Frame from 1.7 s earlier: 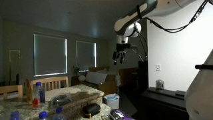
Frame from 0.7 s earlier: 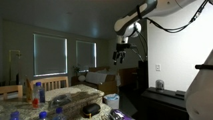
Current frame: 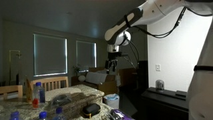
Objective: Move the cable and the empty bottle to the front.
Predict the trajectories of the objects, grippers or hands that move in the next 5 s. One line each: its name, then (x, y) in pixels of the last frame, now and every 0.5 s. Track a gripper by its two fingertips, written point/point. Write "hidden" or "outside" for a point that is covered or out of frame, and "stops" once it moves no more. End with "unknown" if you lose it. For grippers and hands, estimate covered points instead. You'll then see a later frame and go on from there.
gripper: (114, 72)/(108, 74) (107, 84)/(102, 86) (103, 93)/(98, 96) (94, 90)/(86, 93) (79, 87)/(70, 89) (79, 90)/(69, 93) (79, 93)/(70, 96) (73, 92)/(63, 95) (75, 101)/(65, 105) (74, 100)/(64, 104) (69, 96)/(57, 98)

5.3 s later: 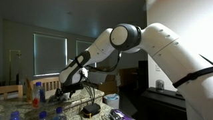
coiled cable in clear plastic bag: (58, 99) (58, 98) (57, 97) (58, 94) (62, 89) (71, 82) (86, 93) (97, 110) (99, 118) hidden hidden
gripper: (69, 97)/(59, 100) (68, 101)/(62, 103) (64, 102)/(63, 103) (63, 98)/(61, 98) (63, 81)/(62, 81) (73, 73)/(72, 73) (90, 80)/(90, 80) (100, 103)/(100, 103) (102, 112)/(99, 114) (95, 100)/(88, 104) (86, 94)/(79, 99)

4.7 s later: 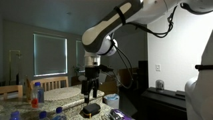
gripper: (95, 98)/(87, 103) (78, 92)/(72, 97) (66, 98)/(60, 102) (61, 92)/(55, 97) (45, 72)/(40, 80) (44, 72)/(37, 81) (49, 66)/(39, 72) (42, 68)/(29, 71) (42, 73)/(28, 77) (42, 79)/(28, 84) (43, 84)/(29, 90)

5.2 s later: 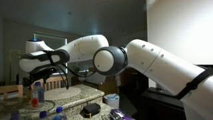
empty plastic bottle with blue cap: (38, 96) (38, 96) (40, 95) (44, 104) (66, 116) (69, 118) stops
gripper: (45, 83)/(31, 89) (44, 82)/(34, 86) (40, 84)/(36, 85) (38, 84)/(37, 85) (40, 83)/(33, 85) (43, 80)/(30, 85) (50, 78)/(37, 83) (63, 76)/(50, 82) (78, 75)/(65, 81) (76, 76)/(63, 82) (70, 91)/(57, 99)

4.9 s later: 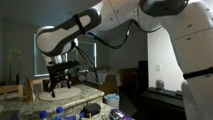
gripper: (69, 88)/(55, 96) (86, 95)/(75, 102) (94, 102)/(86, 108) (91, 106)/(88, 113) (82, 111)/(81, 118) (78, 111)/(81, 118) (78, 110)/(82, 116) (81, 114)/outside (81, 117)/outside (81, 119)/outside (83, 116)/(83, 116)

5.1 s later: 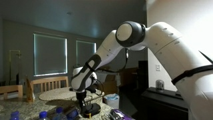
empty plastic bottle with blue cap: (71, 115) (73, 108) (75, 105) (83, 108) (88, 113) (88, 113) (87, 113) (86, 115) (83, 118) stops
gripper: (83, 112)/(83, 113) (86, 98)/(86, 99) (86, 93)/(86, 94) (91, 91)/(91, 92) (94, 99)/(94, 99) (94, 99)/(94, 100) (93, 94)/(95, 98) (92, 92)/(94, 97) (92, 92)/(94, 97) (93, 92)/(95, 97) (99, 91)/(98, 95)

